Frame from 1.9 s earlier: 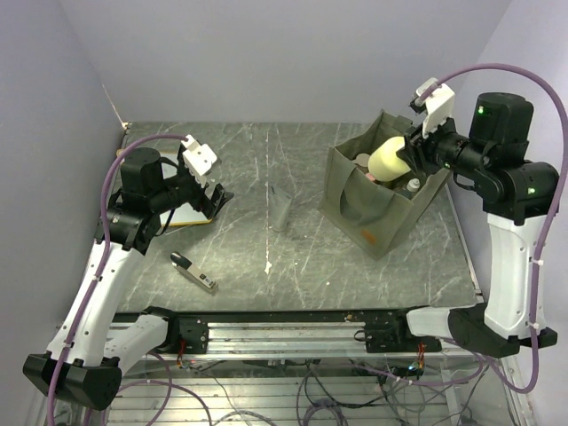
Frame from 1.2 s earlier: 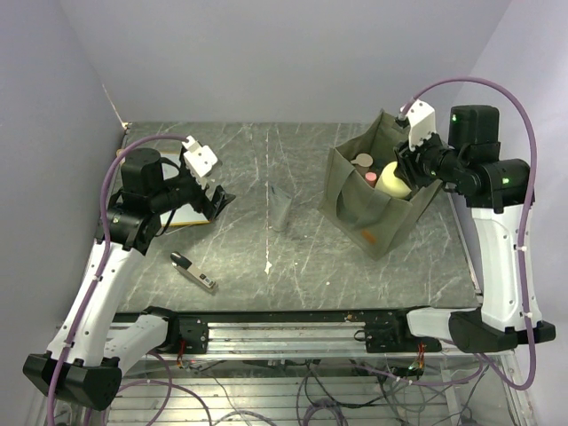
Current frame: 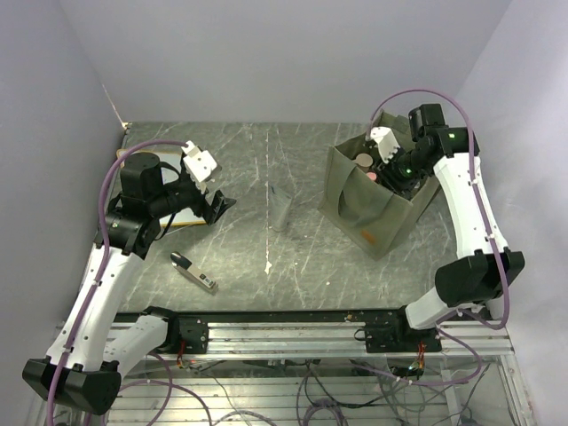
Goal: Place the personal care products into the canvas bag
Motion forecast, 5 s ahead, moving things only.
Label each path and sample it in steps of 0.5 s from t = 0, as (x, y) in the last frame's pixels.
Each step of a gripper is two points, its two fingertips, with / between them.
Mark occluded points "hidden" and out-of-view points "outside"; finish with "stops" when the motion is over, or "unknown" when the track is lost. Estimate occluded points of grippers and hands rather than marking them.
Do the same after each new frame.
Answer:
left gripper: (236, 201)/(215, 185) (236, 201)/(215, 186) (234, 200)/(214, 185) (232, 194)/(211, 180) (230, 193)/(210, 178) (227, 192)/(207, 178) (225, 192)/(204, 179) (223, 191)/(202, 179) (220, 189)/(198, 178) (216, 187)/(193, 177) (206, 177)/(182, 170)
right gripper: (384, 185)/(380, 170) (381, 186)/(376, 173) (382, 191)/(377, 178) (383, 195)/(378, 183) (384, 196)/(379, 184) (382, 197)/(373, 181) (386, 196)/(373, 176) (390, 192)/(376, 168) (355, 184)/(357, 162) (321, 183)/(332, 161) (294, 200)/(301, 174)

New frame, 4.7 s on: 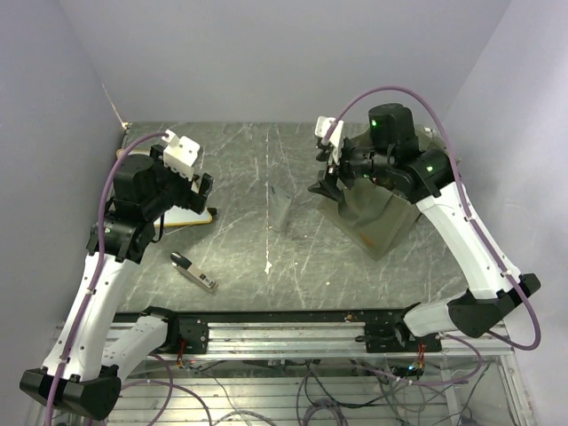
silver-gray tube: (280, 209) (280, 209) (280, 209) (280, 209) (280, 209) (281, 208) (281, 205) (281, 200) (282, 194) (286, 187) (296, 182)
left gripper: (212, 185)/(189, 176) (202, 171)/(177, 165) (191, 164)/(165, 160) (183, 161)/(158, 158) (185, 164)/(159, 161) (187, 166)/(162, 163) (191, 170)/(166, 165) (193, 172)/(168, 166) (195, 174)/(170, 167) (199, 178)/(175, 171) (206, 185)/(182, 175)
right gripper: (308, 188)/(318, 164) (284, 208)/(289, 180) (272, 218)/(276, 191) (272, 217)/(269, 195) (282, 207)/(263, 191) (283, 203)/(267, 189) (282, 197)/(272, 187) (282, 190)/(277, 182) (284, 184)/(283, 177) (290, 175)/(291, 170) (299, 170)/(301, 165)

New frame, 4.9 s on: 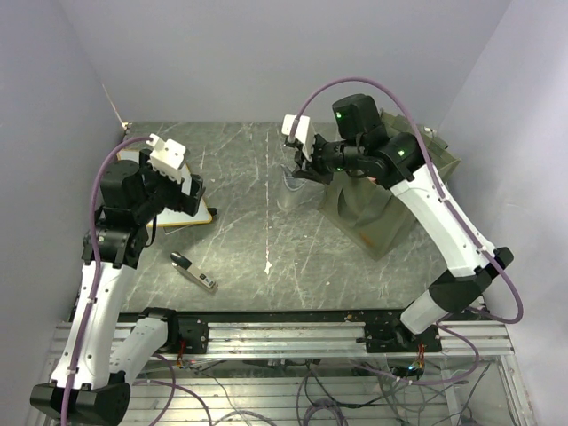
silver-gray tube: (290, 187) (315, 168) (348, 152) (394, 143) (421, 151) (424, 156) (424, 160) (425, 163) (435, 163) (442, 165) (439, 171)
left gripper: (204, 184)/(180, 174) (210, 187)/(187, 177) (215, 186)/(194, 174) (226, 185)/(206, 170) (264, 171)/(245, 154) (287, 175)/(273, 155) (304, 183)/(295, 160) (325, 193)/(320, 168) (349, 205)/(346, 179) (365, 209)/(364, 182) (371, 213)/(370, 185)
right gripper: (293, 175)/(295, 170) (318, 155)/(321, 150) (357, 138)/(360, 134) (406, 131)/(409, 127) (433, 137)/(436, 133) (434, 139)/(437, 135) (431, 141)/(435, 137) (431, 143)/(435, 138) (444, 141)/(447, 137) (452, 144)/(454, 139) (447, 153)/(447, 147)

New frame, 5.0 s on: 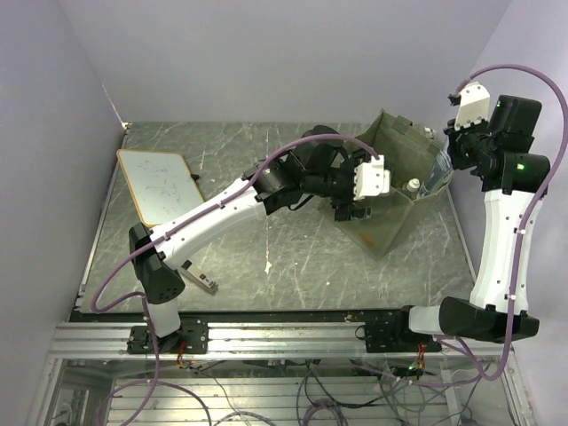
silver-gray tube: (438, 171) (430, 171) (425, 174) (427, 175) (427, 176) (423, 171) (416, 163) (402, 160) (394, 173) (389, 167) (386, 162)
left gripper: (371, 213)/(370, 185) (365, 224)/(364, 197) (359, 228)/(358, 201) (357, 230)/(358, 203) (355, 234)/(355, 207) (350, 233)/(352, 207) (345, 235)/(346, 209) (343, 234)/(343, 209) stops
right gripper: (447, 154)/(447, 147) (436, 154)/(435, 148) (428, 157)/(426, 151) (425, 159)/(423, 153) (426, 160)/(423, 154) (427, 155)/(426, 149) (422, 148)/(424, 143) (409, 146)/(412, 140) (394, 163)/(397, 159) (390, 155)/(392, 151) (387, 147)/(389, 142)

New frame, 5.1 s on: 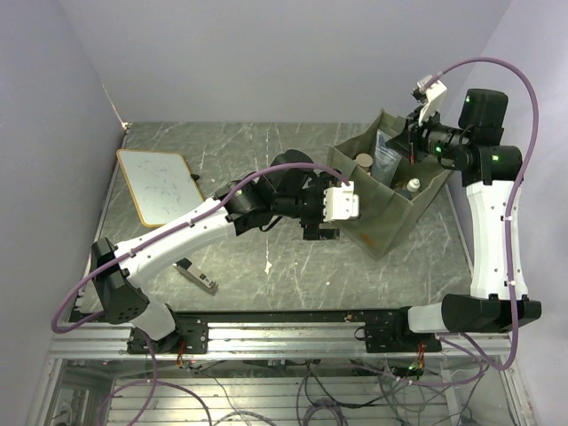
silver-gray tube: (385, 161) (375, 171) (375, 178) hidden hidden hidden hidden hidden hidden hidden hidden
left gripper: (340, 233)/(340, 208) (339, 233)/(339, 207) (337, 234)/(337, 208) (330, 236)/(330, 211) (327, 237)/(327, 212) (344, 215)/(340, 191) (350, 196)/(344, 181) (346, 184)/(344, 179) (347, 175)/(345, 173) (346, 175)/(344, 172) (341, 180)/(340, 177)
right gripper: (386, 145)/(389, 140) (374, 163)/(376, 159) (369, 173)/(372, 169) (365, 186)/(368, 182) (365, 189)/(367, 184) (366, 189)/(368, 185) (366, 189)/(368, 185) (366, 189)/(369, 185) (367, 190)/(369, 185) (368, 190)/(370, 185) (369, 192)/(369, 181)

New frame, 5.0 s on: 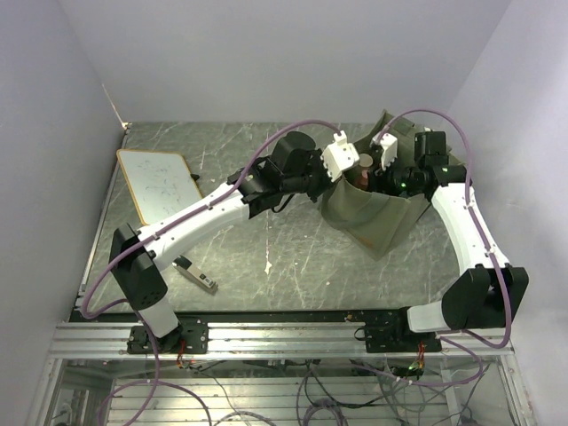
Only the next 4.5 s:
left gripper: (341, 180)/(339, 178) (341, 180)/(339, 178) (318, 179)/(309, 169) (286, 171)/(268, 154) (252, 166)/(231, 155) (218, 161)/(195, 155) (188, 157)/(162, 155) (184, 157)/(157, 155) stops
right gripper: (369, 193)/(369, 180) (369, 187)/(374, 168) (385, 178)/(384, 155) (402, 169)/(395, 144) (408, 173)/(405, 146) (415, 177)/(415, 149) (421, 181)/(424, 152) (425, 186)/(429, 157) stops

